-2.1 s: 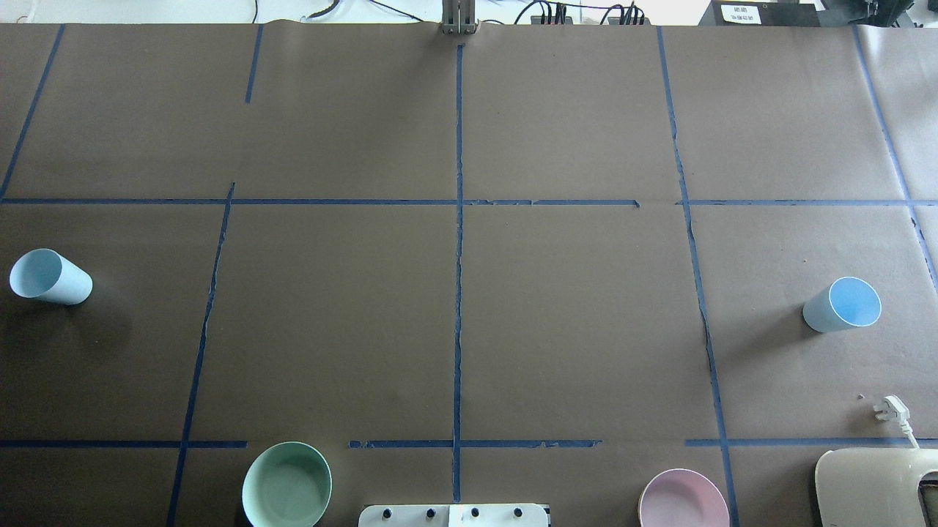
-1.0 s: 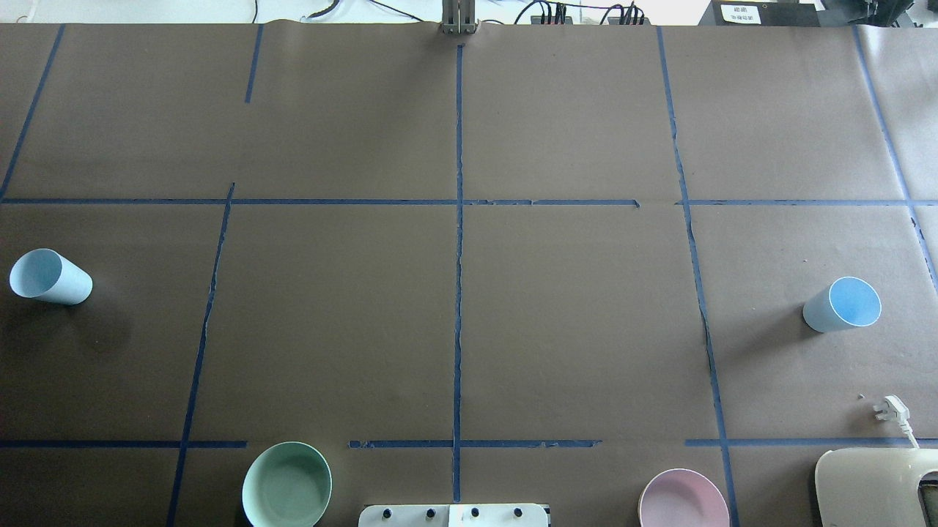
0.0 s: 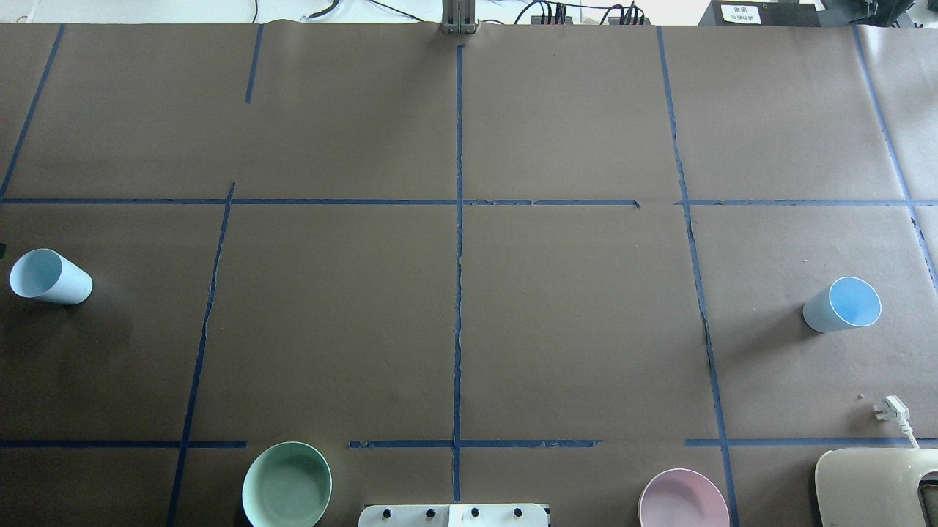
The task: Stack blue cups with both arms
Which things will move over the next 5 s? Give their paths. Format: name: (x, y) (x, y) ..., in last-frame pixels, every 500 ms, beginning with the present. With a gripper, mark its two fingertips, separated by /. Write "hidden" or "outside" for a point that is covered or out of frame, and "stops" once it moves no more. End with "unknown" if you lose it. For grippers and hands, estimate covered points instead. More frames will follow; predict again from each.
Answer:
pale blue cup: (51, 277) (51, 277) (52, 276) (54, 274) (94, 250) (250, 213) (420, 235) (462, 254) stops
robot's left gripper: outside/(11, 257) outside/(41, 279) (11, 287)/(59, 289) (53, 284)/(62, 284) (88, 256)/(90, 256) (249, 224)/(250, 224) (430, 249)/(432, 249) (448, 267)/(451, 267) (414, 265)/(463, 260) (284, 221)/(344, 228) (27, 156)/(80, 179)

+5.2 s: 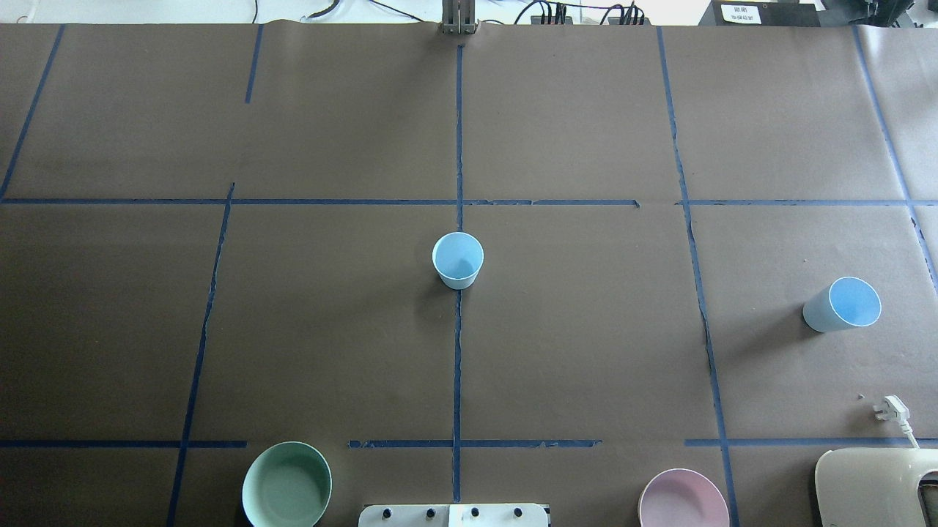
blue cup: (843, 305) (843, 305) (843, 305) (843, 305) (842, 305) (840, 306) (799, 289) (696, 254) (574, 251) (461, 249) (455, 252)
robot's right gripper: outside outside (864, 258)/(917, 256) (843, 284)/(892, 281) (846, 310)/(893, 306) (846, 314)/(856, 312) (829, 299)/(831, 299) (705, 254)/(707, 255) (550, 251)/(552, 251) (480, 262)/(482, 263) (475, 261)/(478, 262)

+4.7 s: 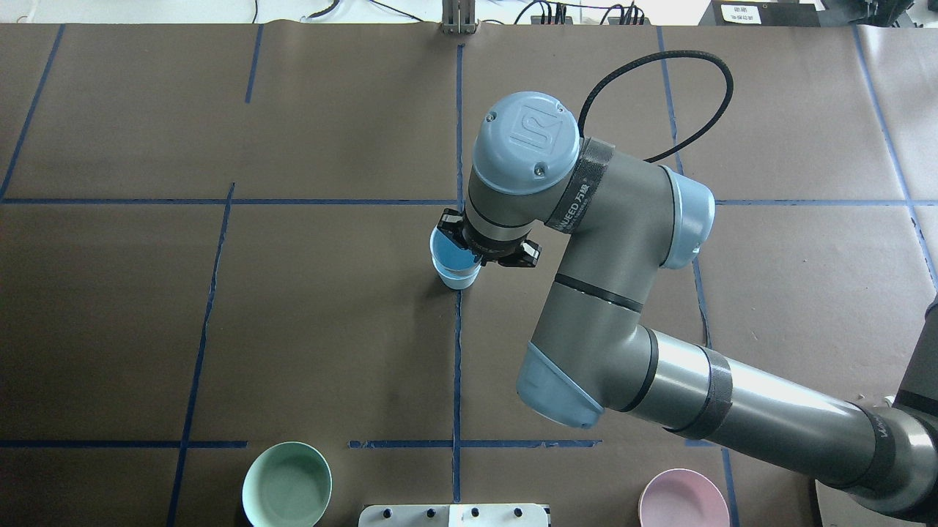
robot's right gripper: (477, 262)/(479, 263) (473, 260)/(475, 261) (462, 249)/(482, 257) (456, 228)/(513, 249) (600, 186)/(658, 192) (866, 202)/(917, 191) outside outside stops

